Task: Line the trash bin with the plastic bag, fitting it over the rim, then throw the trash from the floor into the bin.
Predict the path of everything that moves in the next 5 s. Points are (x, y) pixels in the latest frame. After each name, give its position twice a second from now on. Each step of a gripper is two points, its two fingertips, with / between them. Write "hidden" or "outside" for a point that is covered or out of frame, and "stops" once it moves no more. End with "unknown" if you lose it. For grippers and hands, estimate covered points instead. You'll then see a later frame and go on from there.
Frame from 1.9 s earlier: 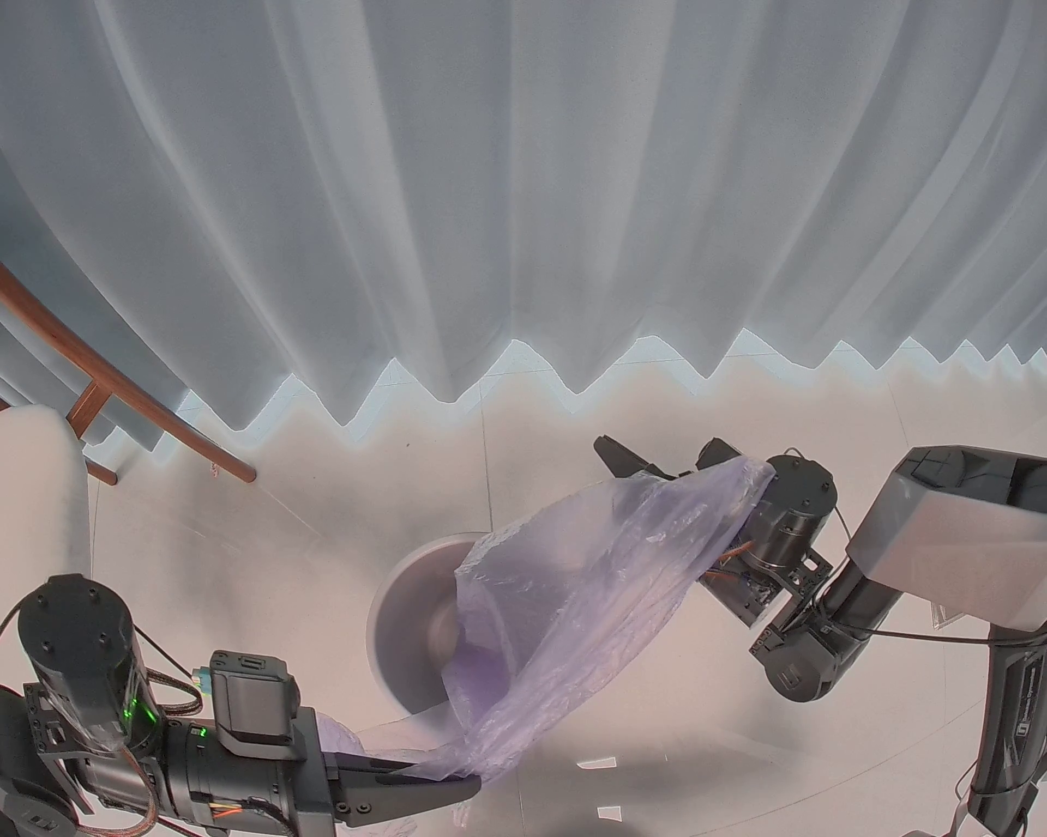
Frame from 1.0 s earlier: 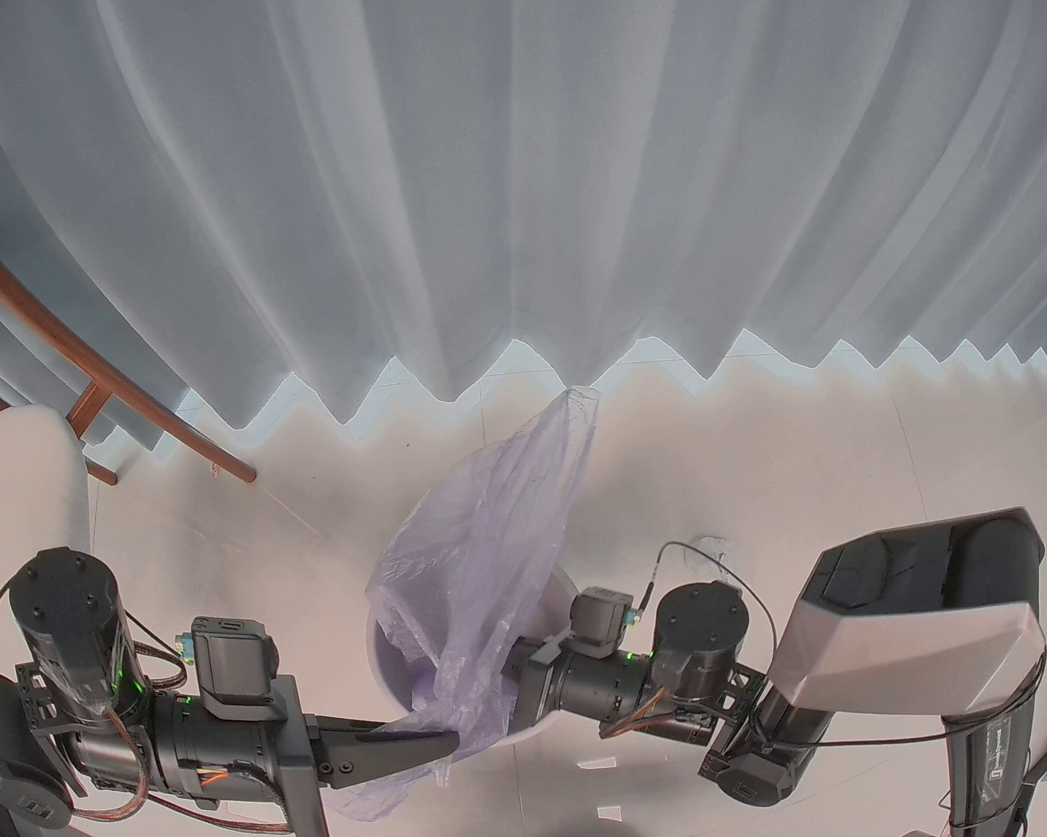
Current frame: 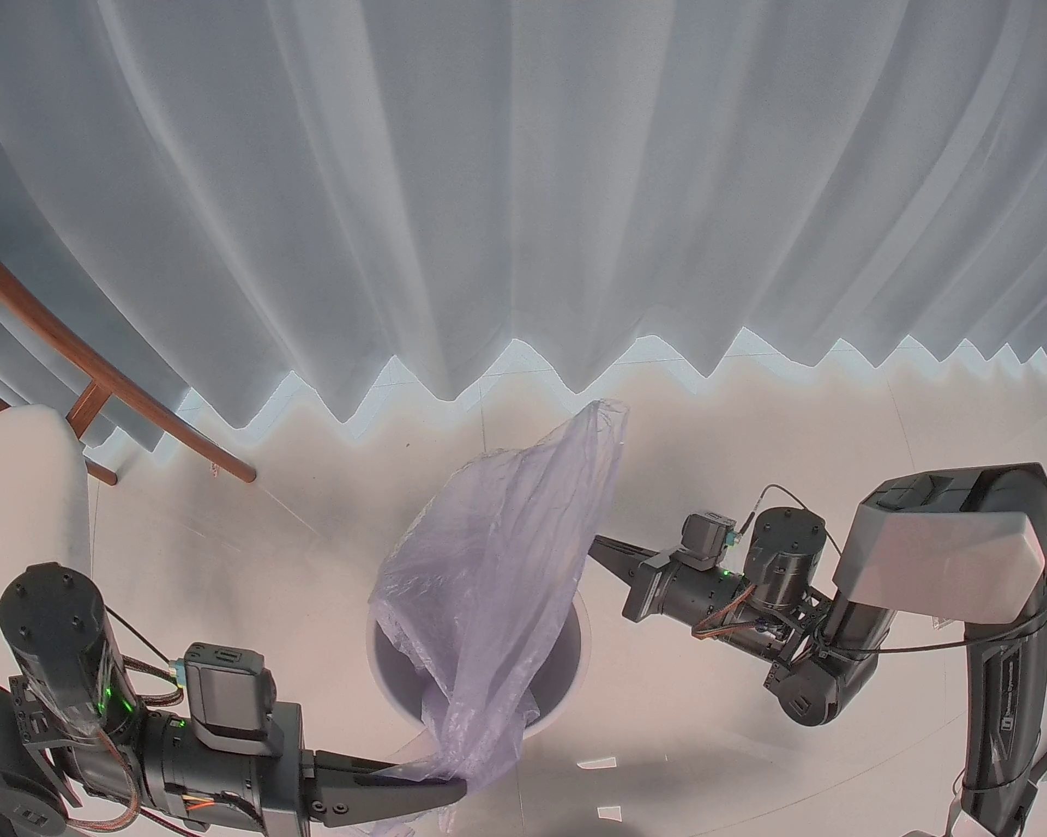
purple plastic bag: (494, 590) (509, 597) (510, 595) (465, 629) (425, 633) (463, 626) (471, 600) (487, 610) (496, 617) (485, 608) (476, 594)
robot's left gripper: (460, 787)/(462, 792) (463, 800)/(465, 804) (457, 777)/(460, 781) (453, 764)/(456, 768) (458, 750)/(460, 754) (514, 747)/(516, 751) (539, 676)/(543, 678) (494, 734)/(497, 736) (445, 684)/(449, 687) (422, 628)/(426, 631) (416, 587)/(421, 590)
robot's right gripper: (589, 545)/(592, 544) (517, 478)/(521, 477) (466, 473)/(469, 471) (425, 581)/(427, 579) (476, 725)/(478, 722) (589, 649)/(591, 647) (659, 578)/(660, 578) (652, 579)/(653, 580) (630, 599)/(632, 601) (584, 585)/(603, 645) (554, 554)/(592, 609)

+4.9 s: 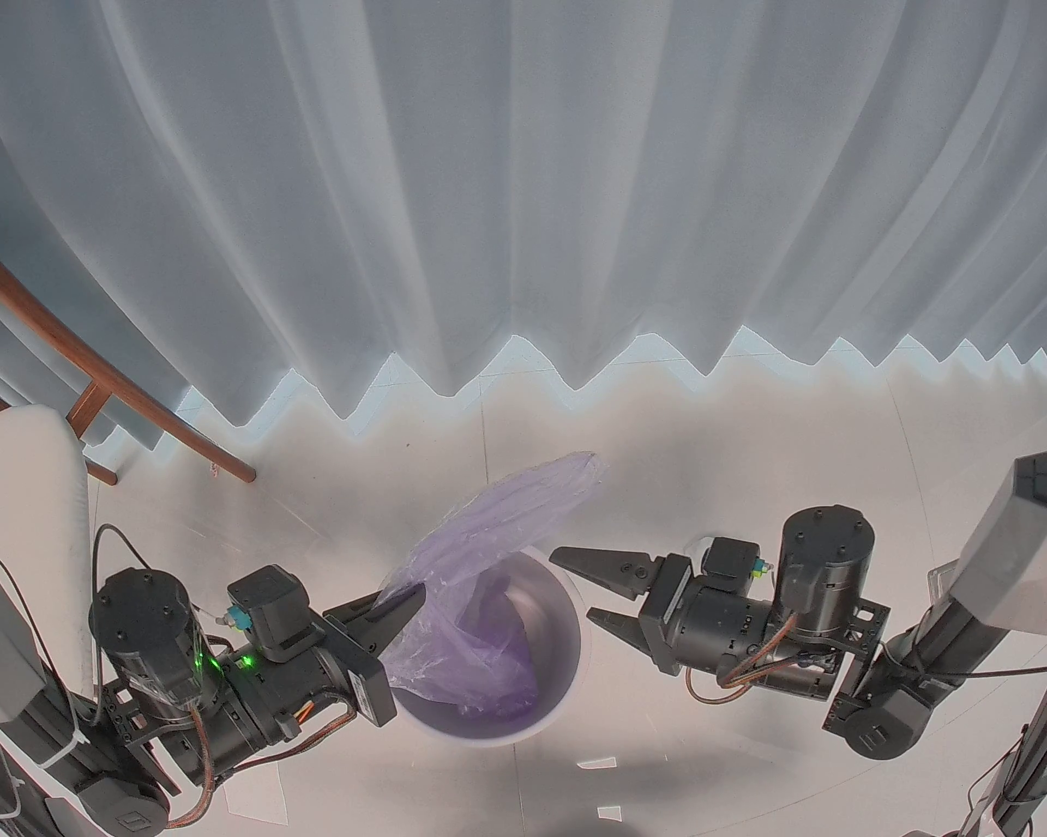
purple plastic bag: (476, 595) (476, 592) (479, 591) (482, 590) (484, 591) (488, 592) (488, 588) (490, 587) (498, 590) (508, 592) (512, 594)
robot's left gripper: (417, 591)/(422, 593) (418, 587)/(423, 590) (425, 591)/(430, 594) (438, 603)/(443, 606) (439, 586)/(444, 589) (438, 572)/(443, 575) (452, 586)/(457, 590) (463, 589)/(468, 593) (462, 588)/(467, 592) (464, 596)/(468, 600) (481, 656)/(485, 660)
robot's right gripper: (559, 562)/(594, 619) (589, 494)/(616, 560) (597, 484)/(621, 548) (590, 475)/(613, 538) (557, 519)/(586, 579) (530, 569)/(567, 621) (554, 514)/(579, 570) (560, 521)/(573, 553) (564, 543)/(565, 546) (615, 510)/(617, 513) (621, 538)/(624, 539)

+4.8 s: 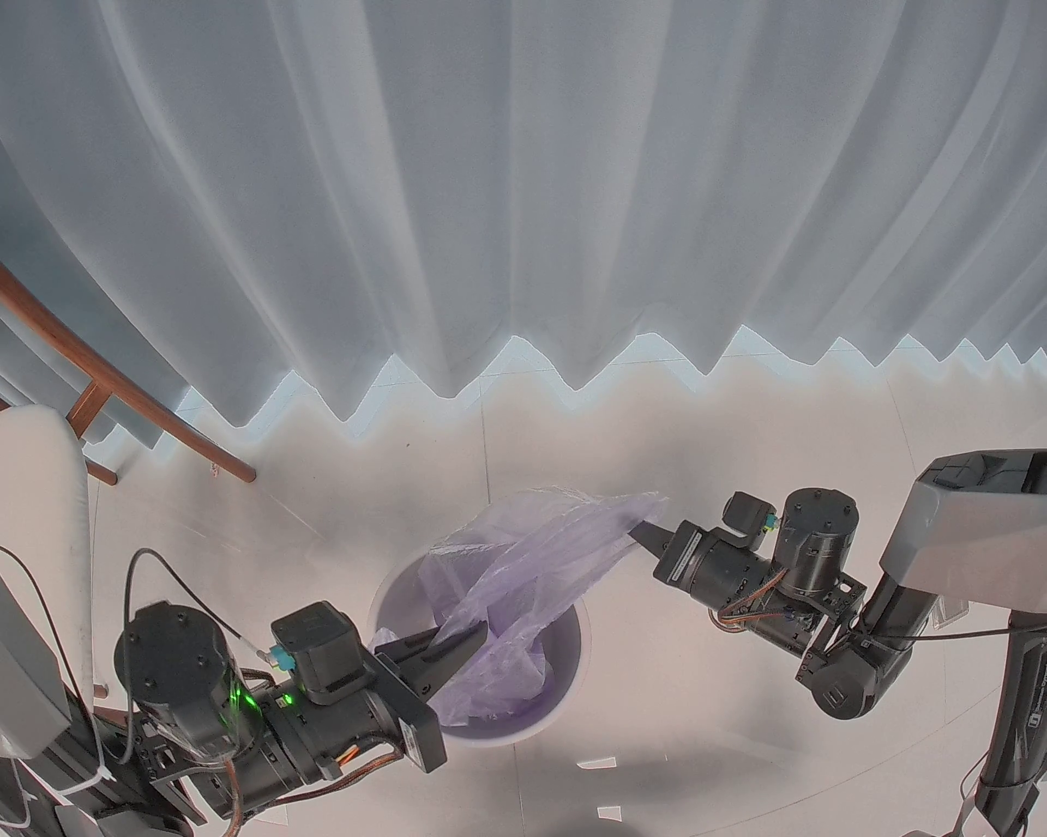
purple plastic bag: (514, 593) (510, 595) (507, 597) (486, 593) (474, 585) (477, 571) (477, 571) (470, 580) (467, 590) (465, 597) (465, 604)
robot's left gripper: (478, 627)/(483, 631) (478, 675)/(483, 678) (445, 607)/(449, 609) (420, 545)/(424, 546) (419, 539)/(424, 539) (394, 532)/(399, 533) (373, 533)/(377, 533) (359, 549)/(363, 549) (354, 559)/(358, 559) stops
robot's right gripper: (625, 524)/(628, 526) (609, 552)/(612, 553) (605, 556)/(608, 556) (560, 579)/(564, 579) (556, 539)/(560, 540) (635, 473)/(639, 474) (633, 466)/(636, 467) (616, 478)/(620, 479) (612, 499)/(616, 500) (606, 509)/(609, 510) (581, 477)/(635, 496)

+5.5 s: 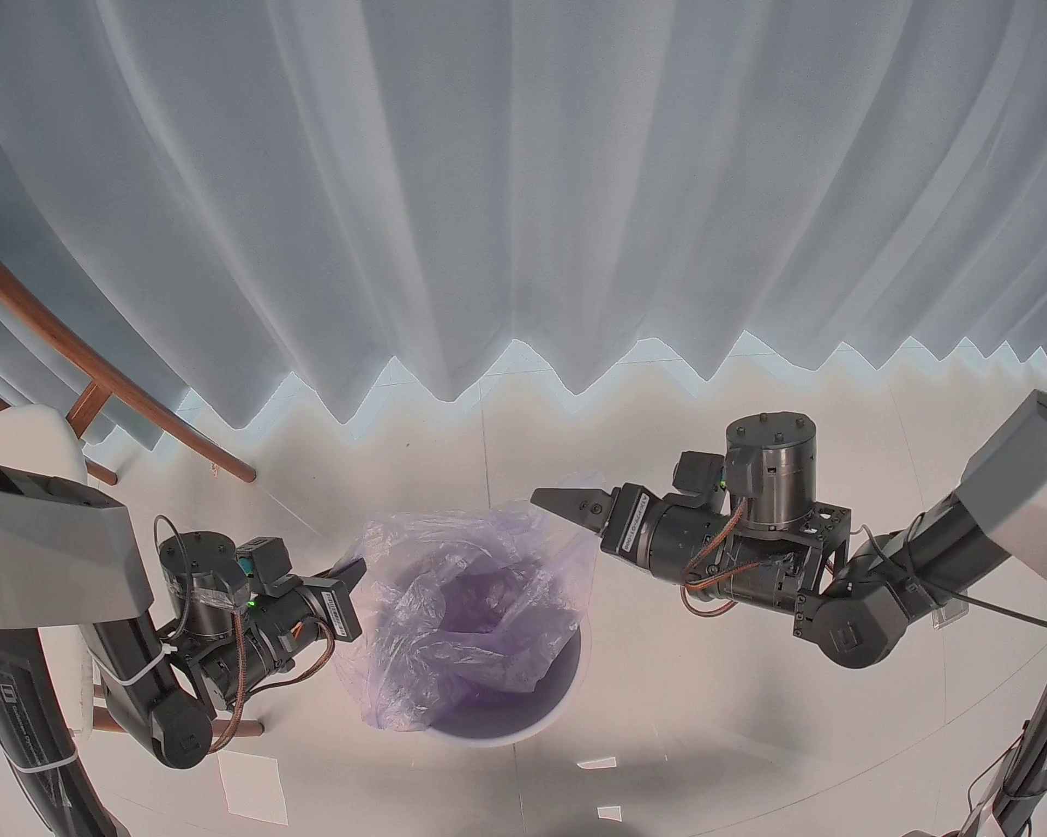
purple plastic bag: (465, 610) (465, 610) (466, 610) (466, 610) (466, 610) (467, 610) (470, 611) (472, 616) (468, 633) (463, 645) (455, 650)
robot's left gripper: (359, 567)/(363, 567) (358, 560)/(362, 560) (359, 555)/(363, 555) (358, 552)/(362, 552) (358, 552)/(362, 552) (359, 552)/(362, 553) (351, 550)/(355, 550) (348, 547)/(351, 547) (327, 600)/(330, 601) (300, 633)/(304, 633) (303, 633)/(307, 634)
robot's right gripper: (539, 501)/(603, 535) (504, 516)/(575, 558) (468, 584)/(551, 617) (395, 603)/(483, 623) (384, 608)/(469, 625) (402, 612)/(442, 620) (458, 656)/(463, 657) (577, 721)/(582, 721) (598, 738)/(603, 738) (543, 721)/(633, 716) (596, 593)/(677, 614)

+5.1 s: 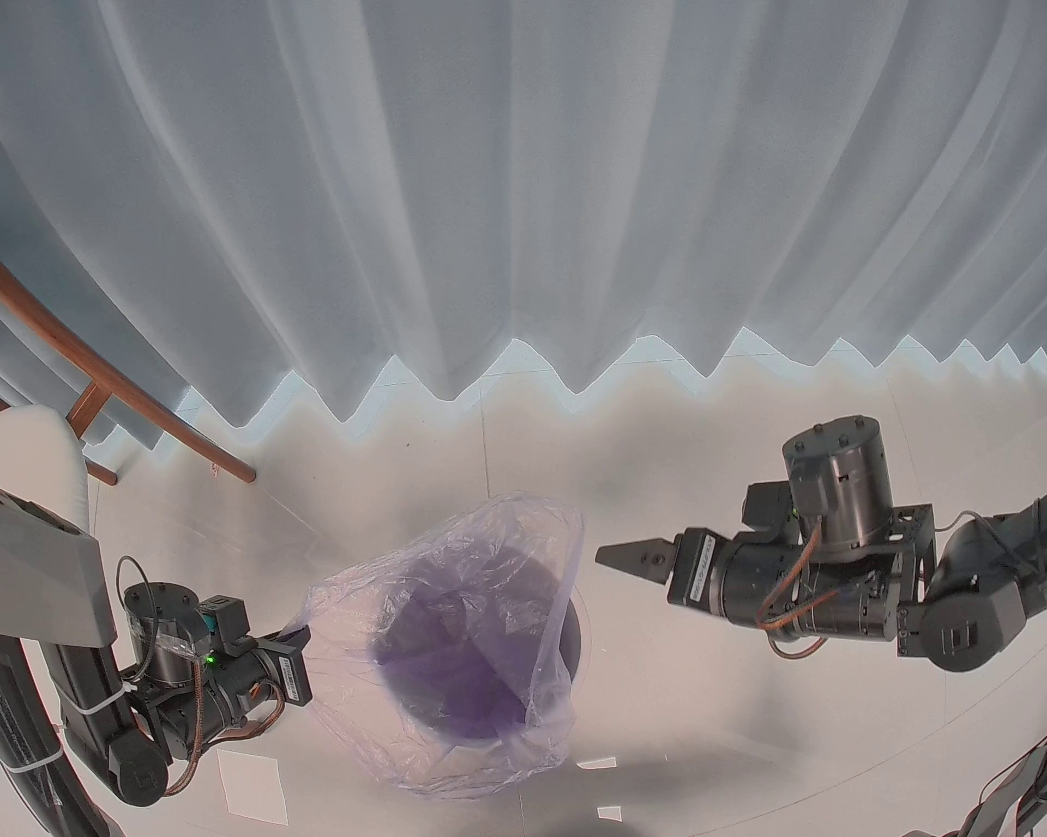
purple plastic bag: (453, 651) (455, 654) (463, 649) (472, 625) (473, 607) (469, 603) (468, 609) (467, 622) (468, 622) (469, 626) (467, 638)
robot's left gripper: (303, 633)/(307, 634) (307, 634)/(310, 635) (306, 635)/(310, 636) (309, 598)/(312, 598) (316, 581)/(319, 581) (310, 588)/(314, 588) (314, 608)/(317, 608) (314, 632)/(318, 632) (321, 637)/(324, 637) (317, 644)/(321, 644) (311, 674)/(315, 674)
robot's right gripper: (605, 560)/(683, 588) (560, 552)/(645, 576) (581, 595)/(593, 597) (603, 541)/(607, 544) (610, 512)/(613, 515) (614, 542)/(616, 544) (609, 567)/(612, 569) (607, 589)/(610, 591) (598, 605)/(601, 607) (603, 596)/(606, 598) (605, 620)/(608, 621)

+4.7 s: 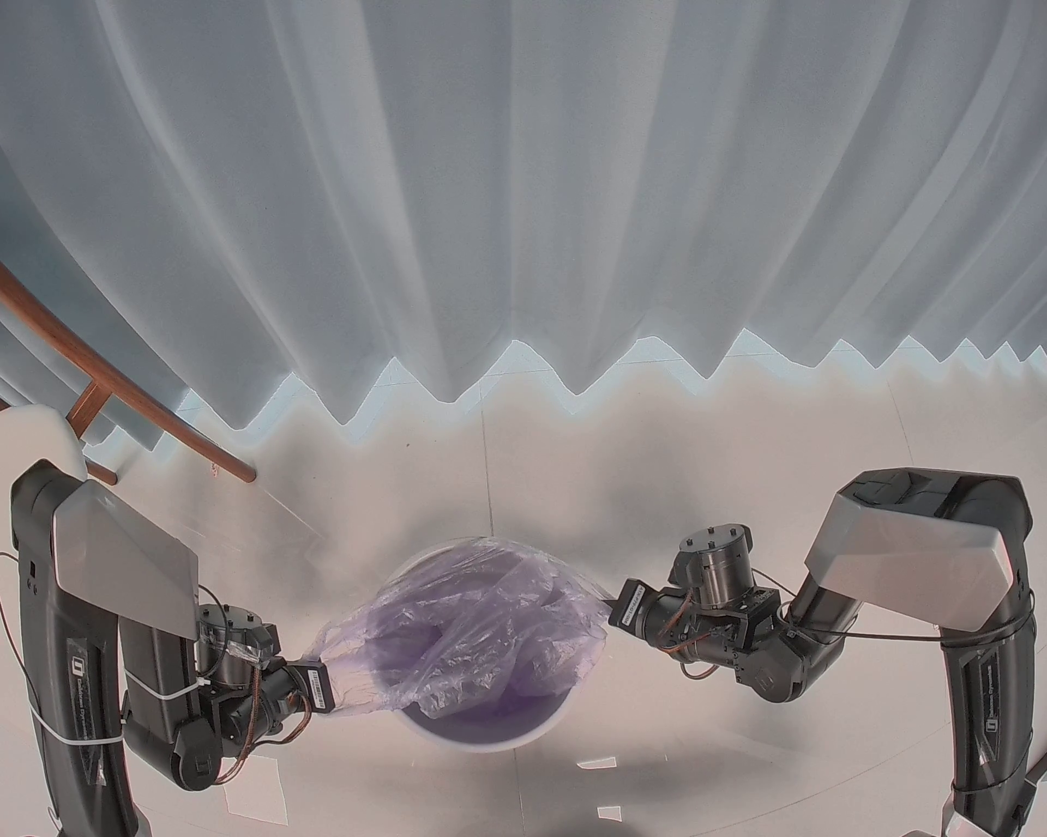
purple plastic bag: (469, 631) (465, 643) (461, 651) (457, 652) (454, 624) (456, 552) (456, 527) stops
round lavender trash bin: (473, 646) (474, 654) (475, 659) (477, 659) (478, 629) (479, 565) (481, 542) stops
robot's left gripper: (314, 663)/(318, 664) (304, 673)/(317, 674) (257, 638)/(331, 640) (211, 585)/(292, 584) (180, 550)/(253, 542) (146, 575)/(210, 567) (169, 630)/(241, 627) (297, 536)/(373, 549) (344, 566)/(413, 594) (370, 578)/(442, 606) (383, 593)/(455, 622)
robot's right gripper: (604, 608)/(607, 610) (604, 624)/(607, 625) (578, 598)/(632, 622) (584, 582)/(634, 609) (586, 566)/(633, 596) (596, 516)/(635, 549) (620, 477)/(649, 516) (666, 479)/(665, 535) (688, 501)/(691, 549) stops

